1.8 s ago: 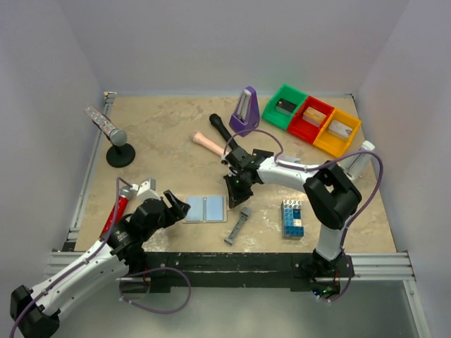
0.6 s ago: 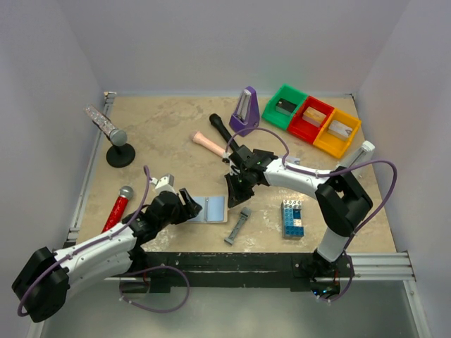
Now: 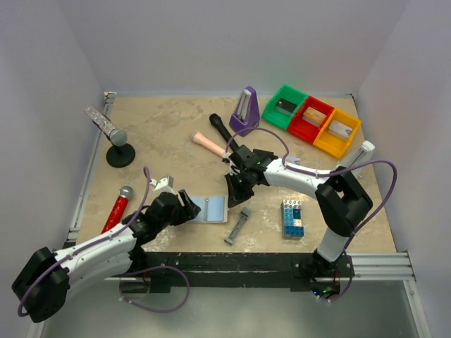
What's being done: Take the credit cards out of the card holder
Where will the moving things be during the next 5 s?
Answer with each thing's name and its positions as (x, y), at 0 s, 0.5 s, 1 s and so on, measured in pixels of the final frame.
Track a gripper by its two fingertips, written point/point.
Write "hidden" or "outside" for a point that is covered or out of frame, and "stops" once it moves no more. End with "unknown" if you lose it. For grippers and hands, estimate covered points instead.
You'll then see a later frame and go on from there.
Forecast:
robot's left gripper: (186, 213)/(199, 208) (193, 213)/(204, 209) (199, 210)/(210, 207) (201, 210)/(212, 208) (214, 206)/(224, 206) (203, 204)/(215, 204) (202, 204)/(214, 204) (203, 206)/(215, 206) stops
robot's right gripper: (230, 206)/(230, 206) (229, 209)/(229, 209) (228, 208)/(228, 208) (228, 208)/(228, 208) (229, 209)/(229, 209) (225, 210)/(225, 210) (222, 209)/(222, 209) stops

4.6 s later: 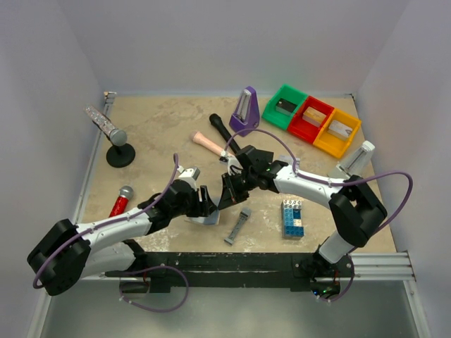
robot's left gripper: (204, 207)/(217, 207) (204, 207)/(217, 208) (202, 208)/(215, 208) (200, 208)/(213, 208) (185, 200)/(198, 198) (204, 209)/(217, 210) (207, 208)/(220, 209) (203, 205)/(216, 206) (203, 209)/(216, 210) (205, 209)/(218, 209) (209, 211)/(222, 213)

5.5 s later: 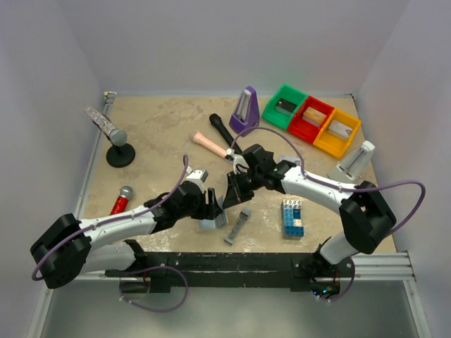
robot's left gripper: (207, 209)/(222, 210) (208, 208)/(222, 209) (209, 210)/(223, 210) (209, 209)/(223, 210) (209, 211)/(224, 211) (212, 212)/(227, 213) (213, 214)/(228, 215) (210, 212)/(224, 213) (201, 210)/(215, 210) (206, 210)/(220, 211) (221, 204)/(234, 206)
robot's right gripper: (224, 207)/(224, 207) (222, 207)/(222, 207) (223, 207)/(223, 207) (226, 209)/(226, 209) (225, 209)/(225, 209) (225, 209)/(225, 209) (226, 209)/(226, 209) (225, 209)/(225, 209) (225, 210)/(225, 210) (225, 209)/(230, 208) (234, 206)/(234, 206)

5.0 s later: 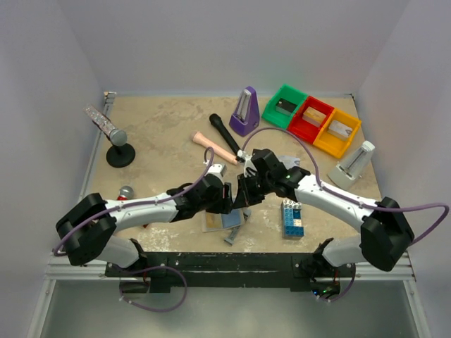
robot's left gripper: (221, 204)/(234, 206) (210, 210)/(222, 210) (210, 210)/(221, 209) (197, 207)/(208, 205) (191, 210)/(202, 207) (193, 214)/(197, 213) (196, 215)/(196, 215) stops
robot's right gripper: (234, 207)/(234, 207) (232, 211)/(232, 211) (228, 210)/(228, 210) (217, 211)/(222, 211) (211, 212)/(217, 212) (206, 218)/(211, 218) (207, 219)/(212, 219) (207, 218)/(214, 217) (208, 217)/(215, 216) (208, 216)/(215, 216) (206, 217)/(211, 218)

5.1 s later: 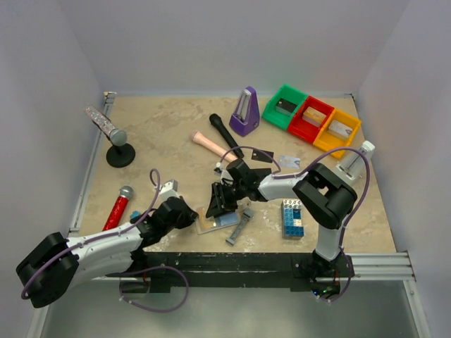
card holder with blue sleeves: (217, 216) (218, 215) (218, 214) (220, 215) (220, 216) (220, 216) (219, 217) (219, 217) (218, 217) (213, 217) (206, 218)
gold credit card: (206, 218) (206, 216) (207, 217) (209, 217) (209, 218) (210, 218) (211, 218) (213, 216) (215, 214) (221, 207) (229, 200)
robot's left gripper: (197, 214)/(197, 214) (197, 214)/(197, 214) (199, 213)/(199, 213) (199, 215)/(199, 215) (200, 215)/(200, 215) (200, 216)/(200, 216) (199, 216)/(199, 216) (198, 216)/(198, 216) (197, 216)/(197, 216) (195, 216)/(195, 216) (184, 215)/(184, 215)
robot's right gripper: (206, 217)/(211, 217) (203, 212)/(207, 213) (203, 212)/(207, 214) (203, 213)/(209, 214) (202, 215)/(207, 216) (203, 217)/(207, 218) (204, 215)/(209, 216) (207, 212)/(210, 213) (211, 212)/(212, 212) (214, 208)/(214, 208) (228, 197)/(228, 197)

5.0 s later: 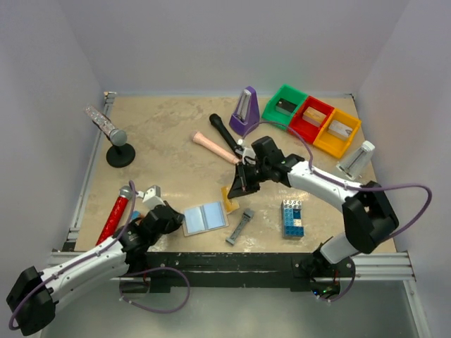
gold credit card: (230, 199) (237, 215) (241, 229) (242, 231) (241, 230) (234, 202) (226, 187) (225, 180) stops
robot's left gripper: (183, 215)/(183, 215) (196, 195)/(207, 197) (222, 212)/(224, 222) (227, 218)/(227, 226) (230, 228)/(230, 228) (224, 201)/(224, 201) (220, 187)/(220, 187) (222, 180)/(222, 180) (215, 180)/(221, 176) (197, 179)/(207, 172) (168, 186)/(184, 178)
robot's right gripper: (228, 197)/(228, 197) (235, 214)/(235, 214) (238, 229)/(238, 229) (238, 232)/(238, 232) (237, 233)/(237, 232) (255, 209)/(265, 197) (264, 211)/(276, 203) (260, 210)/(272, 203) (257, 209)/(269, 202) (259, 209)/(272, 202) (272, 206)/(287, 200)

